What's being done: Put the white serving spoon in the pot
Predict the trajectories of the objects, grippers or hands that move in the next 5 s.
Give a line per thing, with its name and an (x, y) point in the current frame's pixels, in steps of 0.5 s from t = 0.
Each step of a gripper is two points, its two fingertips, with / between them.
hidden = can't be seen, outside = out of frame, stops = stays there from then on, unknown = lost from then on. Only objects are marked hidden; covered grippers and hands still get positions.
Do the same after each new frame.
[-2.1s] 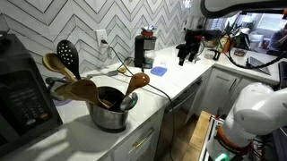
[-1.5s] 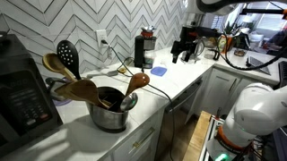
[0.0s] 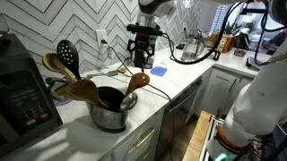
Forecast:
white serving spoon: hidden hidden hidden hidden hidden hidden hidden hidden hidden (109, 76) (111, 66)
gripper: (148, 62)/(133, 59) (136, 78)/(123, 77) (135, 80)/(121, 80) (130, 86)/(115, 87) (120, 90)/(105, 91) (116, 95)/(101, 95) (113, 99)/(102, 99) (109, 99)/(104, 99) (109, 94)/(105, 94) (112, 80)/(108, 79) (114, 67)/(110, 65)

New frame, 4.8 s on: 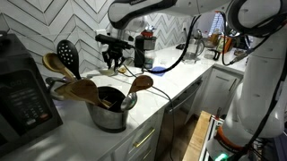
white serving spoon: (110, 71) (111, 60) (112, 61) (110, 58) (108, 52) (107, 42) (106, 35) (103, 37) (102, 48) (102, 61) (101, 68)
gripper: (114, 72)/(110, 71) (117, 64)/(112, 62) (117, 65)/(112, 63) (117, 65)/(112, 63) (111, 56)/(106, 54) (118, 49)/(114, 46) (104, 44)/(100, 40) (102, 43)/(98, 39) (100, 58)/(95, 55) (100, 65)/(96, 62) (99, 80)/(95, 77)

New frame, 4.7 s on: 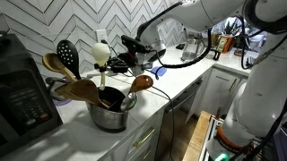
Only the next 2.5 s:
white serving spoon: (102, 64) (100, 70) (99, 75) (98, 81) (100, 88) (101, 95)
gripper: (100, 71)/(96, 68) (99, 81)/(95, 78) (97, 82)/(93, 79) (98, 87)/(92, 83) (109, 84)/(96, 76) (113, 80)/(103, 72)

